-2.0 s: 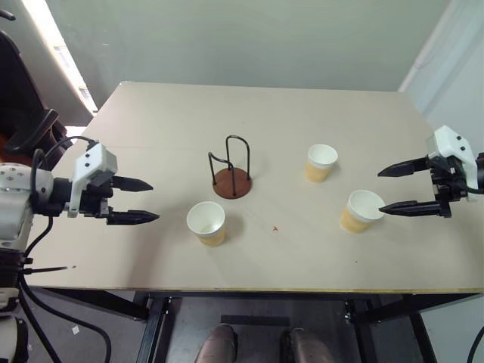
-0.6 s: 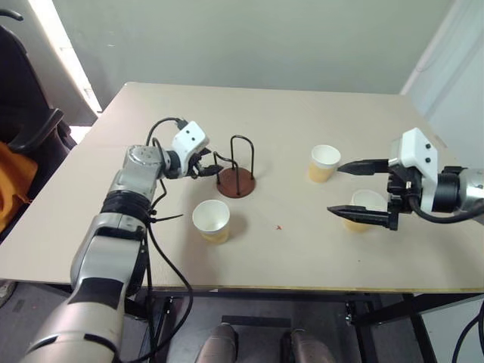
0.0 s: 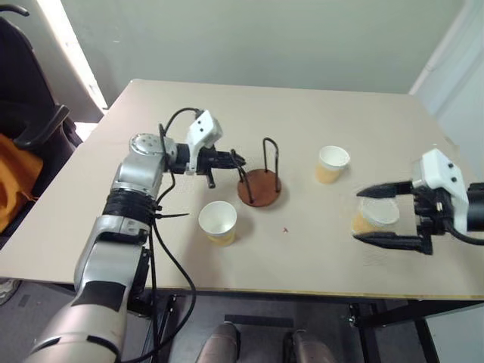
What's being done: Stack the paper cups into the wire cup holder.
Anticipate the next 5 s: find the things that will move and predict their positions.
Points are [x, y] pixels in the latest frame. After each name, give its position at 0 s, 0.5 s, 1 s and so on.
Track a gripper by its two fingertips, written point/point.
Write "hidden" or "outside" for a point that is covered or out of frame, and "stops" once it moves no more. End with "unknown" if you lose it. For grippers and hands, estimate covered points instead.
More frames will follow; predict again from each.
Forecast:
wire cup holder with wooden base: [258, 178] [286, 215] [293, 231] [291, 231] [291, 231] [287, 230] stops
yellow paper cup: [375, 214] [375, 214] [374, 213] [371, 212] [369, 211] [362, 182] [316, 184] [300, 201] [288, 220] stops
yellow paper cup: [332, 164] [332, 164] [330, 164] [328, 164] [327, 163] [322, 162] [321, 162] [321, 162] [321, 162] [318, 164] [306, 176]
yellow paper cup: [219, 222] [220, 223] [219, 224] [217, 225] [216, 225] [212, 227] [210, 227] stops
left gripper: [244, 159]/[246, 163] [275, 192]/[276, 196] [279, 199]/[280, 215] [261, 186]/[264, 219] [239, 178]/[241, 217] [228, 174]/[232, 212] [223, 176]/[228, 214] [225, 171]/[232, 208] [230, 138]/[247, 170] [235, 148]/[250, 178] [234, 164]/[242, 199]
right gripper: [356, 194]/[352, 236] [360, 213]/[359, 254] [366, 210]/[362, 248] [376, 200]/[369, 232] [366, 209]/[362, 230] [371, 183]/[362, 195] [327, 186]/[321, 200] [309, 186]/[309, 205] [306, 140]/[312, 172] [317, 160]/[313, 180] [312, 175]/[308, 193]

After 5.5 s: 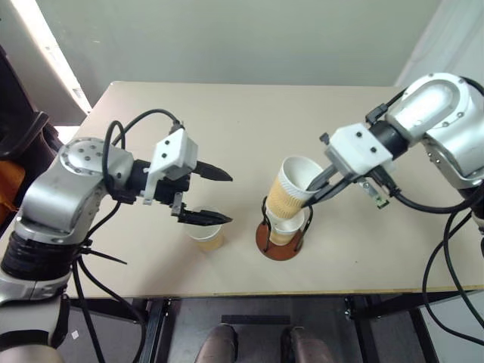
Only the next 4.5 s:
wire cup holder with wooden base: [282, 230] [280, 228] [280, 228] [282, 227] [284, 227] [287, 227] [292, 229] [296, 230] [295, 229] [288, 227]
yellow paper cup: [284, 222] [283, 220] [283, 219] [284, 219] [286, 219] [289, 220] [294, 222] [299, 224] [298, 223] [291, 222]
yellow paper cup: [293, 188] [290, 195] [282, 208] [284, 211] [287, 213] [290, 215] [295, 217] [301, 219] [300, 218] [293, 217]
yellow paper cup: [206, 228] [204, 227] [203, 226] [203, 225] [202, 224] [215, 216] [252, 207] [289, 199] [301, 210] [294, 212]
left gripper: [233, 180]/[233, 219] [230, 186]/[229, 227] [225, 191]/[224, 228] [219, 196]/[217, 222] [212, 201]/[211, 216] [225, 195]/[225, 202] [264, 185]/[264, 193] [303, 176]/[302, 184] [314, 181]/[302, 196] [262, 168]/[253, 187]
right gripper: [306, 190]/[302, 206] [300, 198]/[301, 213] [287, 205]/[297, 220] [279, 193]/[283, 220] [271, 180]/[269, 219] [296, 178]/[290, 219] [334, 182]/[321, 221] [371, 186]/[352, 223] [380, 186]/[359, 223] [372, 184]/[357, 218]

